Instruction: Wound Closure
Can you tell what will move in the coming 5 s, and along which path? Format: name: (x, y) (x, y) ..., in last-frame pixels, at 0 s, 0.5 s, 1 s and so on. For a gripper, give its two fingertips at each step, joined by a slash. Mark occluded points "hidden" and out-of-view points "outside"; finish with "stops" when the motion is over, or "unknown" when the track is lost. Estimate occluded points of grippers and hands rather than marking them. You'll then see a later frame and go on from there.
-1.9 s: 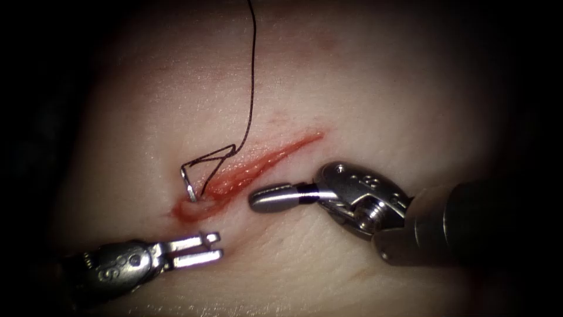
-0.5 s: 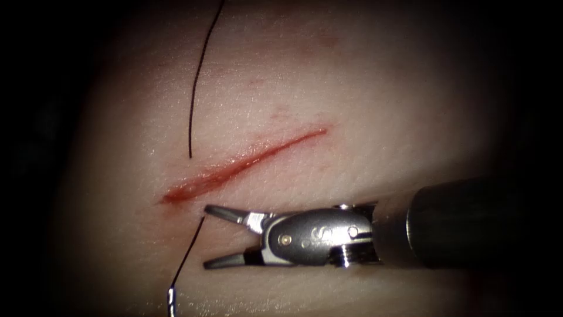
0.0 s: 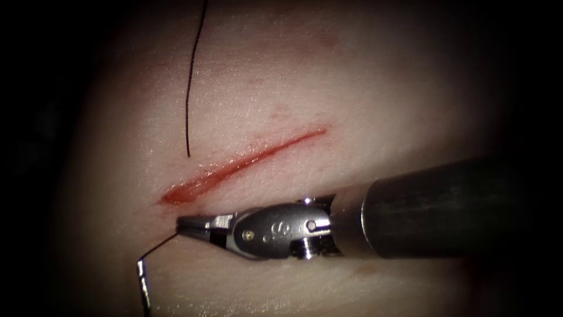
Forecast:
curved suture needle: (144, 291) (150, 273) (139, 294) (67, 268) hidden hidden hidden hidden (69, 230) (86, 258) (98, 266)
black suture thread: (186, 130) (190, 155) (190, 167) (170, 199) (168, 186) (166, 172) (164, 158) (167, 160) (170, 169) (176, 195) (174, 194)
left gripper: outside outside outside outside outside outside outside outside (68, 274)/(77, 289) (85, 301)/(91, 314) outside
right gripper: (177, 221)/(177, 229) (216, 248)/(215, 257) outside (212, 280)/(212, 316) (213, 253)/(211, 296) (214, 225)/(210, 274) (216, 198)/(209, 253) (212, 224)/(208, 253) (208, 245)/(208, 253) outside outside

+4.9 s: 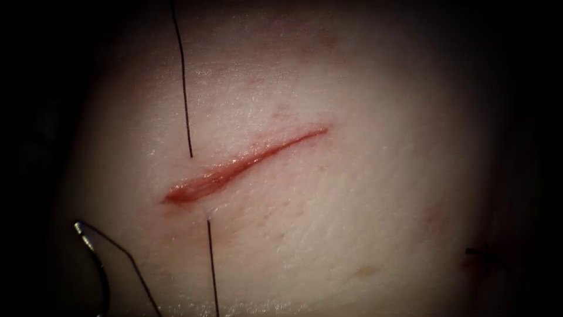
black suture thread: (176, 193) (169, 196) (162, 199) (159, 200) (167, 201) (169, 193) (171, 191) (177, 199) (184, 194) (186, 173) (179, 180)
left gripper: outside outside outside outside (27, 247)/(36, 261) (40, 258)/(50, 271) (46, 260)/(57, 273) outside outside outside outside
right gripper: outside outside (227, 210)/(219, 263) (196, 209)/(193, 228) (215, 259)/(214, 267) outside outside outside (278, 249)/(274, 308) (271, 229)/(265, 286) (205, 197)/(201, 235)

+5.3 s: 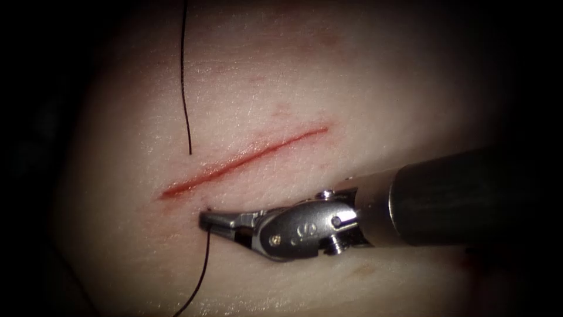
black suture thread: (178, 180) (178, 180) (179, 179) (186, 188) (195, 200) (204, 211) (206, 175) (207, 167) (209, 167) (204, 164) (197, 162)
right gripper: (201, 216)/(200, 224) outside outside outside outside (302, 236)/(296, 295) (279, 204)/(273, 261) (213, 187)/(210, 240) (202, 211)/(201, 228) (216, 264)/(216, 273) outside

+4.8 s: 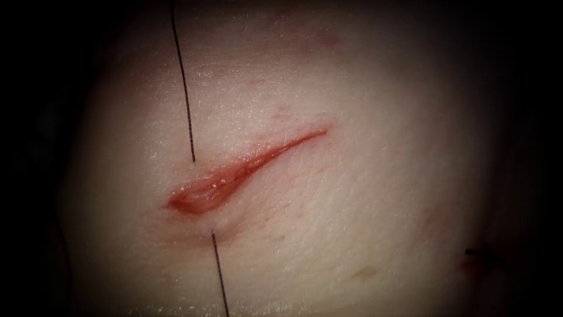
black suture thread: (197, 162) (197, 162) (197, 162) (190, 169) (183, 176) (176, 182) (186, 184) (194, 187) stops
right gripper: outside (280, 240)/(284, 298) (224, 210)/(227, 262) outside outside outside (260, 284)/(267, 316) (281, 252)/(288, 306) (379, 210)/(380, 269) (324, 220)/(324, 263) (268, 230)/(269, 256)

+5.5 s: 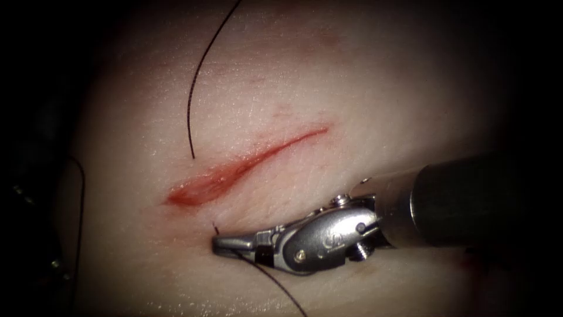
black suture thread: (191, 185) (177, 183) (169, 182) (172, 182) (173, 182) (171, 182) (169, 182) (167, 184) (165, 186) (168, 185) (169, 184)
right gripper: (213, 240)/(213, 249) outside outside outside (243, 209)/(245, 256) (220, 213)/(221, 241) (198, 217)/(198, 225) outside outside (275, 313)/(281, 316) (258, 262)/(263, 290)

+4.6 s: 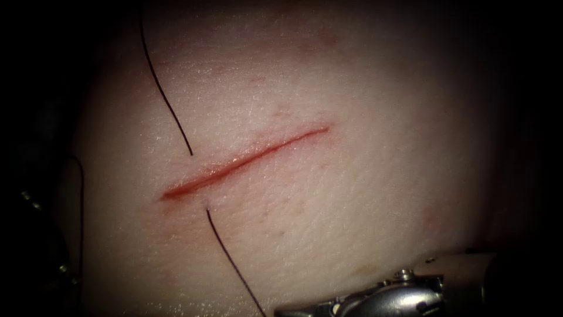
black suture thread: (169, 184) (169, 184) (169, 184) (169, 184) (170, 185) (161, 194) (148, 204) (151, 216) (173, 226) (178, 225) (169, 227)
right gripper: (275, 313)/(281, 316) (254, 249)/(258, 283) (225, 204)/(229, 254) (196, 212)/(197, 229) (202, 242)/(203, 251) outside outside outside (273, 265)/(277, 308) (276, 230)/(276, 287) (281, 211)/(281, 268)

